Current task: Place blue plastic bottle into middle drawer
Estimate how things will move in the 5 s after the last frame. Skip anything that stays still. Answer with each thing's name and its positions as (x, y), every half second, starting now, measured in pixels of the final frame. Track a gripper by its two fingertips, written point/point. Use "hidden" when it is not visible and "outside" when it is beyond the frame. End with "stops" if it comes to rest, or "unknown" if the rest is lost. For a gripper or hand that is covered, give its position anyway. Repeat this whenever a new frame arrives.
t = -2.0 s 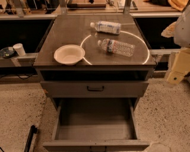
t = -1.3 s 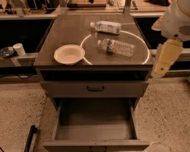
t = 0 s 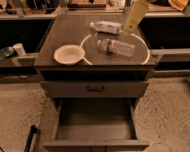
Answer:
robot gripper with yellow fingers: (126, 34)/(123, 27) (119, 30)/(120, 23) (113, 25)/(116, 20) (107, 22)/(112, 17) (105, 20)/(110, 15) (103, 19)/(107, 13) (100, 18)/(102, 12) (98, 21)/(99, 15) (98, 26)/(99, 19) (99, 30)/(101, 22) (100, 35)/(102, 24)

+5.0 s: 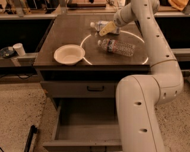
plastic bottle with blue and white label: (107, 27) (106, 27) (104, 28) (103, 28) (100, 29) (96, 30) (87, 30) stops
robot gripper with yellow fingers: (100, 35)/(102, 24) (101, 35)/(103, 24) (101, 35)/(103, 25) (102, 35)/(104, 25) (103, 33)/(105, 26) (102, 33)/(104, 26) (98, 37)/(100, 25) (98, 37)/(100, 25) (95, 39)/(98, 26) (93, 41)/(95, 28) (91, 41)/(94, 28)

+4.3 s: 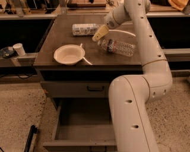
plastic bottle with blue and white label: (88, 30) (88, 30) (88, 30) (88, 30) (86, 29) (84, 31) (82, 31) (81, 31) (80, 31) (78, 33) (77, 33)
robot gripper with yellow fingers: (93, 40)/(95, 28) (92, 41)/(94, 28) (91, 41)/(93, 29) (89, 42)/(91, 29) (89, 42)/(91, 30) (91, 38)/(92, 32) (93, 36)/(93, 32) (91, 37)/(92, 33) (91, 37)/(91, 34) (90, 39)/(91, 32) (90, 42)/(92, 30)

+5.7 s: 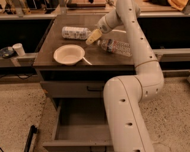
plastic bottle with blue and white label: (77, 33) (77, 33) (77, 32) (77, 31) (73, 32) (71, 31) (72, 30) (74, 28) (74, 29) (74, 27) (73, 23)
robot gripper with yellow fingers: (87, 44)/(89, 31) (87, 42)/(89, 33) (88, 38)/(89, 35) (88, 38)/(88, 35) (86, 37)/(86, 33) (84, 34)/(84, 30) (85, 31)/(84, 27) (86, 29)/(86, 23) (87, 31)/(87, 25) (87, 30)/(88, 23) (87, 27)/(87, 19)

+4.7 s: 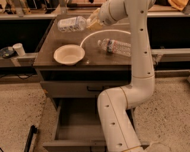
plastic bottle with blue and white label: (73, 24) (73, 22) (73, 17) (75, 10) (78, 9) (82, 11) (85, 13) (85, 24) (88, 37) (86, 41) (84, 45)
robot gripper with yellow fingers: (87, 28)/(88, 20) (87, 26)/(87, 18) (88, 21)/(89, 12) (91, 14)/(92, 4) (96, 13)/(96, 2) (101, 15)/(101, 3) (107, 16)/(107, 4) (109, 24)/(105, 11) (111, 34)/(106, 22) (110, 38)/(104, 26) (108, 42)/(103, 31)

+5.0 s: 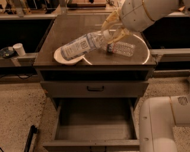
plastic bottle with blue and white label: (84, 45) (84, 61) (96, 77) (109, 84) (112, 86) (119, 100) (120, 107) (118, 110) (117, 110) (116, 112) (116, 116)
robot gripper with yellow fingers: (108, 42)/(103, 31) (103, 53)/(97, 44) (110, 66)/(102, 61) (119, 74)/(111, 70) (122, 75)/(113, 72) (124, 90)/(116, 89) (123, 98)/(116, 97) (121, 101)/(114, 100) (121, 102)/(114, 101) (120, 104)/(113, 103) (119, 108)/(112, 108)

